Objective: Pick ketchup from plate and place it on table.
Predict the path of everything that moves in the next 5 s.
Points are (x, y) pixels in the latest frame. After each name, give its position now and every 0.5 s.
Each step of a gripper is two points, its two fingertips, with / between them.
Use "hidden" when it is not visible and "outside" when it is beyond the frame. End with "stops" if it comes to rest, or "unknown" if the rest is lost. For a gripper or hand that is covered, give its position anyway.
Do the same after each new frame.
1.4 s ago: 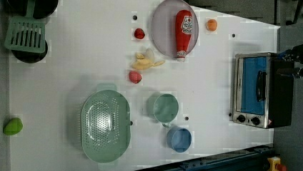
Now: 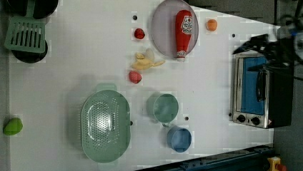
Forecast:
red ketchup bottle: (183, 33) (183, 33) (183, 33) (183, 33) (184, 31) (188, 28) (213, 42) (238, 57) (252, 71) (215, 87) (200, 91)
black robot gripper: (233, 53)/(248, 69) (206, 46)/(220, 56) (187, 40)/(201, 45) (176, 39)/(189, 41) (174, 40)/(186, 41) (179, 36)/(190, 37) (205, 49)/(216, 50) (230, 62)/(242, 63) (245, 75)/(258, 76) (208, 91)/(219, 92) (195, 94)/(207, 97)

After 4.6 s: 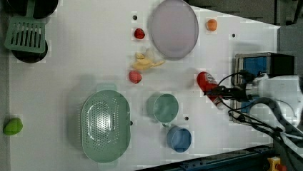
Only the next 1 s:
red ketchup bottle: (210, 88) (199, 92) (197, 93)
black robot gripper: (204, 93)/(214, 94) (194, 94)/(206, 98) (220, 81)/(235, 90)

